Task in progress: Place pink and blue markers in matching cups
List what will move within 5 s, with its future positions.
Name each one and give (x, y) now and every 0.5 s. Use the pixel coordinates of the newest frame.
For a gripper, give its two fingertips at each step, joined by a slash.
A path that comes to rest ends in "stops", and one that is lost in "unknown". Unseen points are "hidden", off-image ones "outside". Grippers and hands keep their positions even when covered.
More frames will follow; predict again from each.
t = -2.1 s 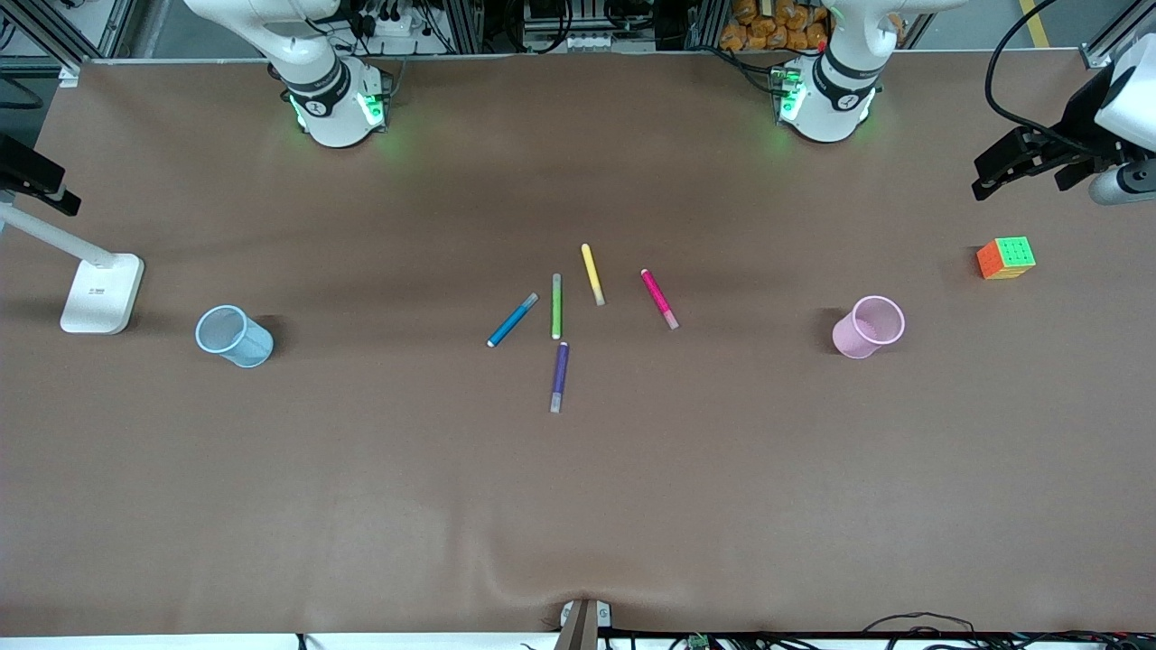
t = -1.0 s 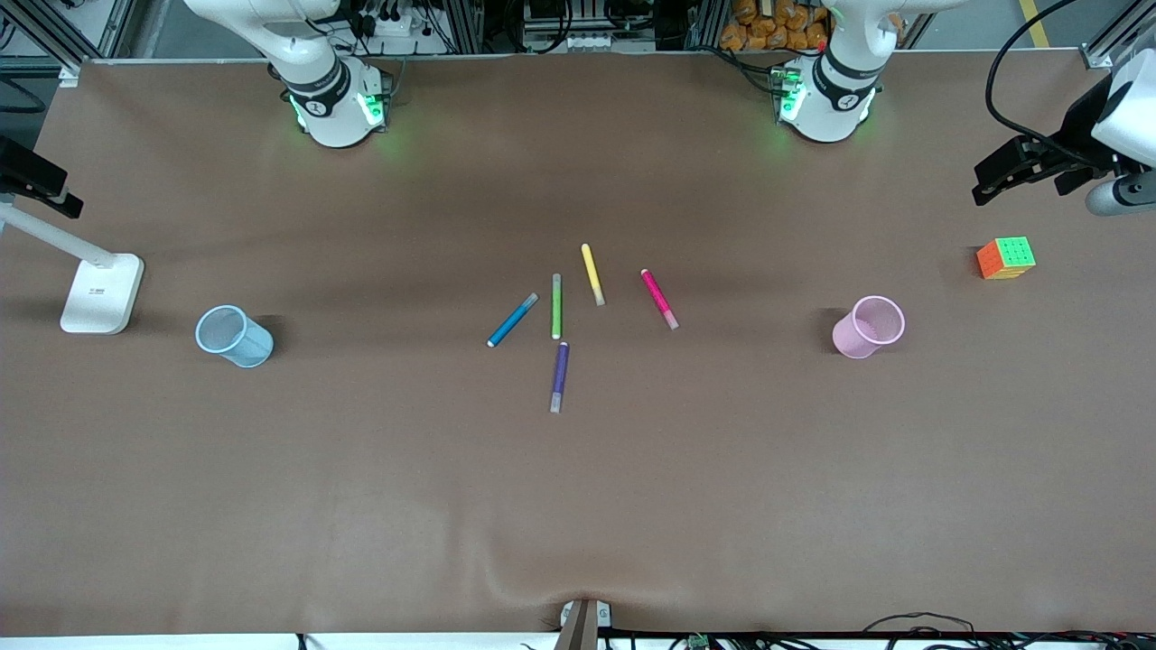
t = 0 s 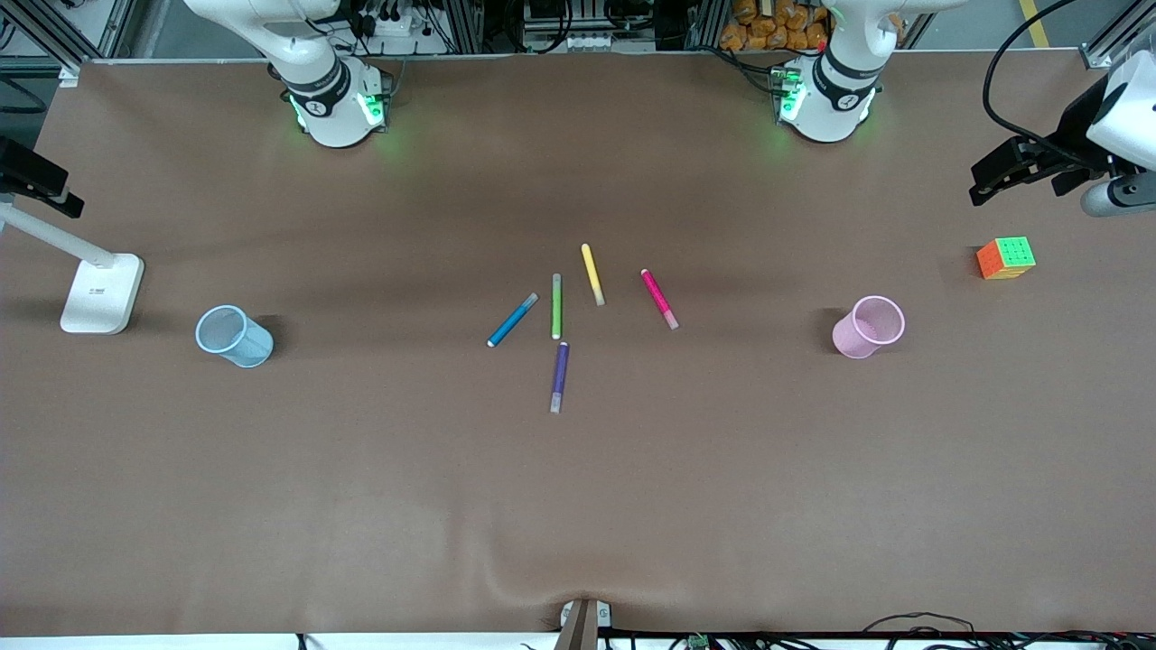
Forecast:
robot's left gripper: (979, 202)/(1055, 191) (968, 208)/(1044, 198) (962, 216)/(1036, 206) (958, 222)/(1032, 213) (931, 245)/(1003, 236) (862, 262)/(929, 253) (771, 282)/(831, 268) (706, 300)/(760, 286) (668, 316)/(716, 299) (648, 320)/(692, 301) (639, 322)/(679, 302)

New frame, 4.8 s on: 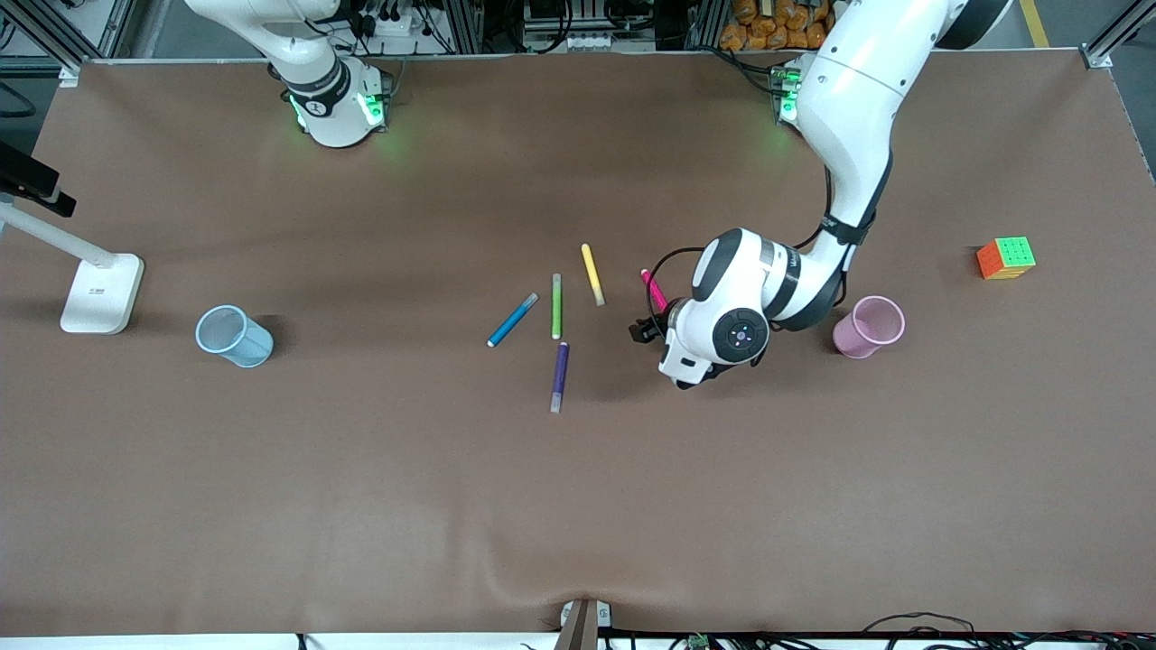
pink marker: (659, 298) (659, 298) (659, 298) (660, 302) (698, 312) (778, 319) (865, 322) (952, 324) (977, 323) (982, 320) (987, 318)
robot's left gripper: (642, 323)/(683, 304) (640, 315)/(679, 294) (648, 306)/(677, 291) (656, 302)/(663, 298) (679, 315)/(687, 310) (778, 330)/(787, 325) (889, 331)/(899, 326) (964, 329)/(974, 324) (961, 318)/(970, 313) (985, 314)/(994, 310) (984, 322)/(993, 318)
robot's right gripper: outside/(74, 213) outside/(74, 212) outside/(74, 212) (1, 214)/(78, 215) (47, 245)/(119, 244) (117, 300)/(184, 295) (191, 343)/(251, 341) (290, 344)/(346, 353) (396, 334)/(447, 352) (461, 331)/(504, 354) (470, 336)/(509, 360)

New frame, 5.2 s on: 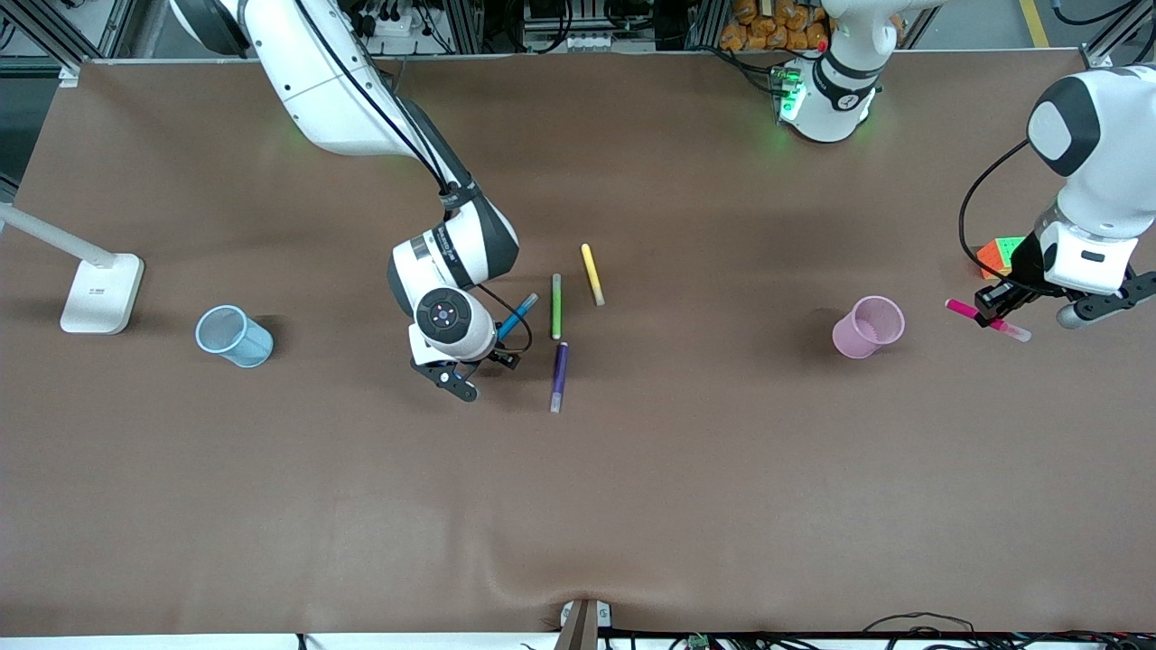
pink marker: (988, 320) (985, 328) (951, 329) (914, 327) (893, 327) (891, 324) (886, 325) stops
blue marker: (511, 320) (513, 320) (513, 318) (489, 326) (400, 350) (283, 360) (219, 355) (183, 347) (197, 347) (208, 345) (216, 342)
robot's left gripper: (985, 324)/(994, 320) (982, 333)/(990, 329) (950, 332)/(959, 329) (909, 330)/(917, 327) (889, 331)/(897, 328) (889, 329)/(896, 326) (883, 328)/(901, 321) (881, 325)/(922, 307) (915, 315)/(963, 294) (935, 309)/(988, 288) (950, 300)/(1006, 280)
robot's right gripper: (471, 336)/(506, 357) (488, 341)/(498, 347) (490, 341)/(498, 346) (480, 352)/(488, 356) (387, 393)/(397, 394) (270, 411)/(281, 409) (189, 392)/(201, 389) (177, 389)/(188, 385) (188, 392)/(200, 388) (201, 384)/(212, 381) (211, 376)/(222, 373)

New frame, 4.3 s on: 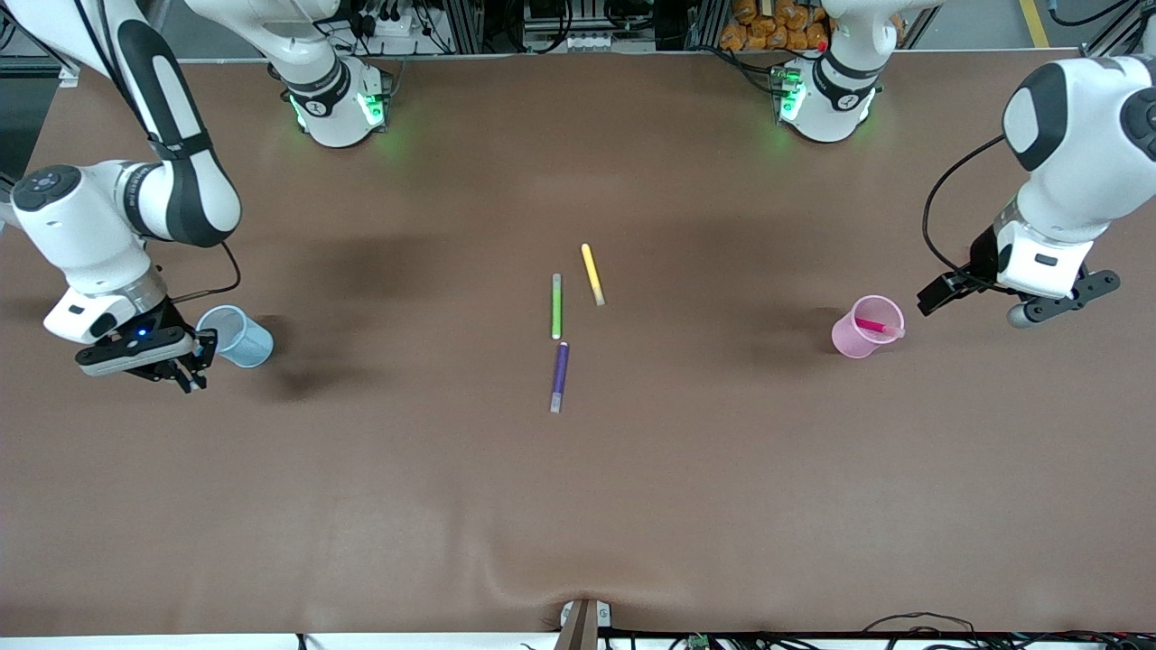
blue marker: (204, 347) (213, 343) (221, 340) stops
robot's left gripper: (928, 312)/(978, 290) (939, 305)/(994, 286) (964, 290)/(1023, 270) (948, 269)/(1015, 253) (1014, 240)/(1090, 227) (1021, 200)/(1098, 186) (1002, 185)/(1080, 172) (1000, 190)/(1078, 178) (999, 200)/(1075, 187) (997, 203)/(1072, 190) (992, 206)/(1067, 193)
robot's right gripper: (192, 390)/(203, 387) (207, 380)/(218, 377) (210, 376)/(226, 371) (182, 378)/(238, 363) (166, 377)/(223, 369) (122, 353)/(184, 347) (81, 341)/(149, 332) (75, 298)/(143, 286) (32, 249)/(105, 243) (22, 216)/(96, 213) (8, 207)/(85, 203)

